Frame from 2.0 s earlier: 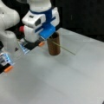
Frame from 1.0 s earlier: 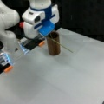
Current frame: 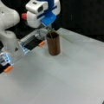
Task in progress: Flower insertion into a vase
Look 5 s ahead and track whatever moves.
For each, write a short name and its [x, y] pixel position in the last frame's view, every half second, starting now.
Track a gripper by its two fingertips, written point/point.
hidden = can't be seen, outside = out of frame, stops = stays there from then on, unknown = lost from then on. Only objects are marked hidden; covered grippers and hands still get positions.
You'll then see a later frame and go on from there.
red tulip with green stem: [47, 28] [46, 24] [46, 22] [46, 20] [46, 20] [46, 19] [45, 17] [44, 14] [44, 11] [42, 11] [37, 12]
gripper: [45, 28]/[46, 27] [44, 25]/[45, 25] [46, 21]/[46, 21] [46, 21]/[46, 20] [46, 21]/[46, 20] [46, 20]/[47, 20] [45, 17]/[45, 16] [43, 15]/[44, 15] [43, 11]/[44, 11] [41, 12]/[42, 12] [37, 13]/[37, 12]

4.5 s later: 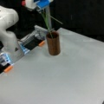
red tulip with green stem: [42, 12] [37, 12] [37, 11] [39, 11] [40, 12] [42, 14] [43, 17] [45, 19] [46, 22] [48, 24] [48, 27]
gripper: [41, 12]/[41, 12] [36, 12]/[37, 12] [37, 11]/[37, 11] [37, 12]/[38, 11] [37, 11]/[37, 10] [39, 11]/[39, 11] [39, 10]/[40, 10] [41, 13]/[42, 13] [44, 15]/[45, 15] [46, 17]/[47, 17] [47, 22]/[49, 21]

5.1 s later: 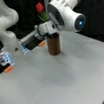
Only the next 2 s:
red tulip with green stem: [48, 28] [44, 30] stops
gripper: [47, 22]/[50, 20] [44, 24]/[54, 19] [47, 24]/[57, 18] [48, 27]/[59, 22] [48, 39]/[59, 33]

